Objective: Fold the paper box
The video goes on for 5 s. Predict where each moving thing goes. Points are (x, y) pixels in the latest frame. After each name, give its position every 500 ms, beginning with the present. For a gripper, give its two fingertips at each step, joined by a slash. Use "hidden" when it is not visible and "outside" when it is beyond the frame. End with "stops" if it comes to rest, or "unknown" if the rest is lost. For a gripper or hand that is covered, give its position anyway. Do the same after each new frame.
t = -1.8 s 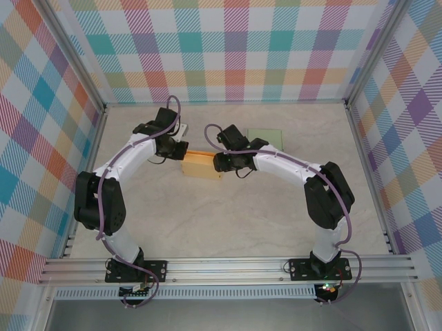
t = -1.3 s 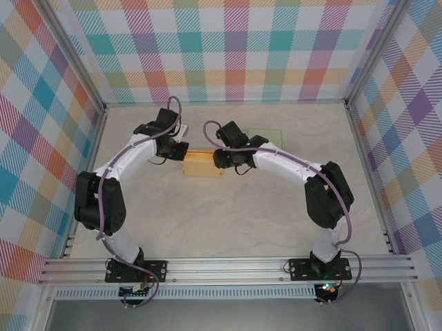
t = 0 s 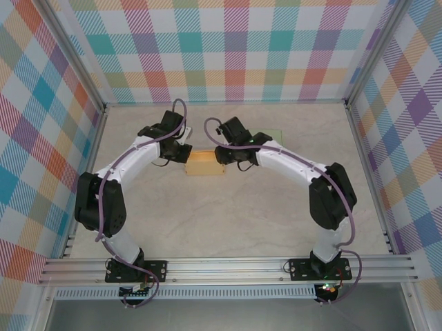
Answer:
orange paper box: (205, 163) (205, 163) (205, 163) (205, 161) (207, 160) (208, 162) (207, 163) (208, 163) (213, 161) stops

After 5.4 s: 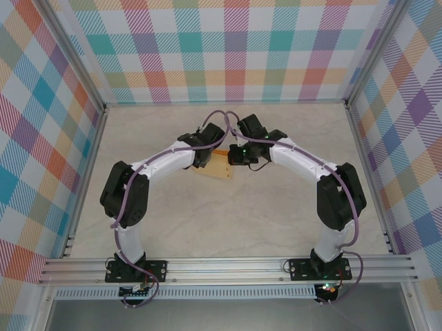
robot's left gripper: (190, 152)/(191, 153) (191, 151)/(192, 152) (191, 150)/(193, 151) (191, 150)/(192, 151) (191, 150)/(192, 151) (191, 149)/(192, 150) (190, 150)/(191, 151) (193, 151)/(194, 152) (193, 151)/(195, 152) (196, 152)/(199, 154) (196, 149)/(202, 152)
robot's right gripper: (230, 160)/(231, 160) (229, 154)/(230, 154) (229, 154)/(229, 154) (228, 154)/(228, 154) (228, 153)/(228, 153) (227, 154)/(228, 154) (227, 157)/(228, 157) (223, 156)/(235, 155) (232, 149)/(243, 150) (233, 161)/(244, 159) (234, 158)/(244, 156)

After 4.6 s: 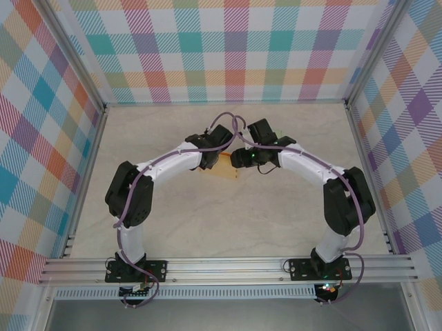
robot's right gripper: (234, 161)/(243, 159) (234, 159)/(244, 157) (237, 157)/(246, 155) (238, 160)/(247, 158) (239, 156)/(241, 156) (237, 155)/(238, 155) (236, 152)/(236, 152) (238, 151)/(238, 151) stops

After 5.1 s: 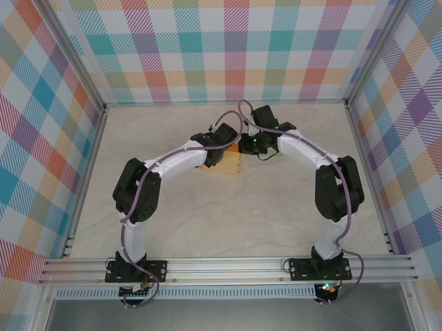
orange paper box: (222, 159) (221, 160) (220, 162) (219, 164) (218, 165) stops
robot's left gripper: (201, 150)/(203, 151) (201, 151)/(203, 152) (197, 153)/(202, 155) (196, 156)/(207, 160) (190, 150)/(210, 154) (178, 145)/(198, 140) (187, 152)/(201, 146) (193, 153)/(202, 149) (196, 152)/(201, 150) (195, 157)/(202, 152) (197, 163)/(204, 159)

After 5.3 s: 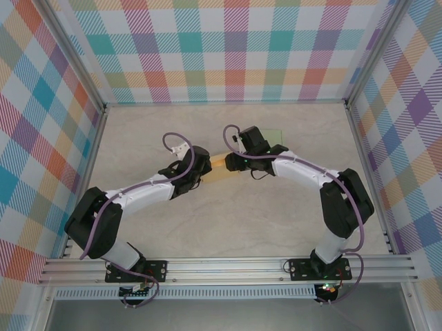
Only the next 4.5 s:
orange paper box: (220, 168) (220, 168) (220, 168) (219, 168) (219, 168) (218, 166) (212, 162) stops
robot's left gripper: (197, 164)/(204, 160) (197, 164)/(204, 160) (197, 164)/(203, 161) (193, 169)/(198, 167) (207, 151)/(226, 166) (207, 159)/(217, 172) (205, 156)/(208, 164) (199, 146)/(210, 169) (145, 161)/(171, 168) (135, 169)/(160, 168)
robot's right gripper: (229, 162)/(240, 160) (230, 149)/(247, 149) (231, 155)/(240, 156) (230, 156)/(237, 157) (229, 156)/(238, 157) (230, 157)/(239, 158) (243, 151)/(259, 153) (272, 152)/(298, 154) (280, 162)/(306, 158) (286, 163)/(311, 159)

